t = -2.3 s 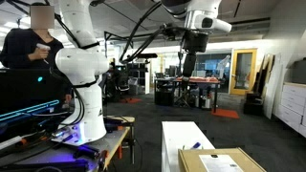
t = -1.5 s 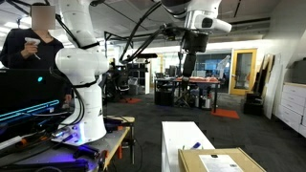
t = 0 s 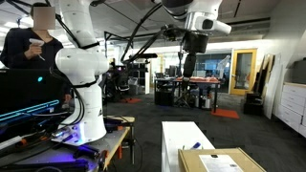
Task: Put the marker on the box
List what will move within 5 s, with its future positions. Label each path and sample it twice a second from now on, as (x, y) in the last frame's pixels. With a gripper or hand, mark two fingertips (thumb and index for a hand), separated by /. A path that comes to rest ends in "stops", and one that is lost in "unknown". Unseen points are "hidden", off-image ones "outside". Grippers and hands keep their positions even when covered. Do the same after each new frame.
human hand: (36, 43)/(42, 48) (45, 45)/(50, 50) (53, 47)/(58, 51) (57, 47)/(61, 51) (58, 51)/(62, 54) (61, 52)/(64, 55) (51, 36)/(56, 40) (46, 35)/(51, 40) (42, 37)/(47, 42) (43, 41)/(48, 46) (44, 45)/(50, 50)
gripper: (185, 88)/(186, 82) (185, 92)/(184, 86) (188, 100)/(184, 93) (200, 102)/(191, 95) (204, 105)/(193, 97) (209, 108)/(195, 101) (208, 108)/(195, 101) (208, 108)/(195, 102) (208, 117)/(194, 110) (208, 127)/(194, 118) (207, 133)/(193, 124)

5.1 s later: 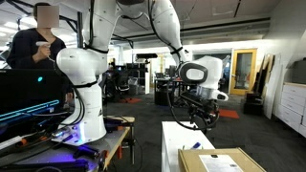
human hand: (44, 45)/(50, 50) (47, 49)/(52, 54) (50, 51)/(55, 56) (52, 51)/(56, 56) (51, 51)/(56, 56) (51, 50)/(56, 55) (51, 50)/(56, 55) (51, 52)/(55, 57) (50, 54)/(55, 58) (50, 53)/(55, 58) (49, 52)/(54, 57)
gripper: (206, 134)/(193, 125) (202, 140)/(189, 130) (199, 145)/(187, 134) (200, 146)/(188, 135) (199, 147)/(187, 136) (198, 149)/(187, 139) (195, 146)/(191, 141) (198, 146)/(191, 140) (200, 148)/(187, 137) (196, 150)/(184, 138) (193, 149)/(186, 142)

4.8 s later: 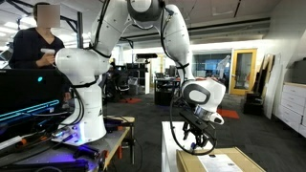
marker with blue cap: (192, 151) (191, 150) (192, 148) (197, 142) (206, 137) (222, 141) (227, 150) (215, 154) (207, 157) stops
human hand: (49, 53)/(54, 57) (48, 50)/(53, 55) (45, 44)/(50, 50) (41, 39)/(46, 44) (35, 34)/(40, 41) (30, 39)/(36, 45) (29, 45)/(35, 50) (32, 49)/(37, 55) (32, 48)/(38, 53) (33, 44)/(39, 49) (34, 41)/(40, 46)
gripper: (194, 149)/(185, 140) (191, 147)/(187, 144) (190, 146)/(187, 143) (195, 140)/(192, 137) (206, 136)/(202, 134) (221, 139)/(217, 136) (222, 148)/(219, 145) (209, 154)/(206, 151) (201, 157)/(197, 152) (192, 155)/(185, 145) (196, 147)/(187, 135)

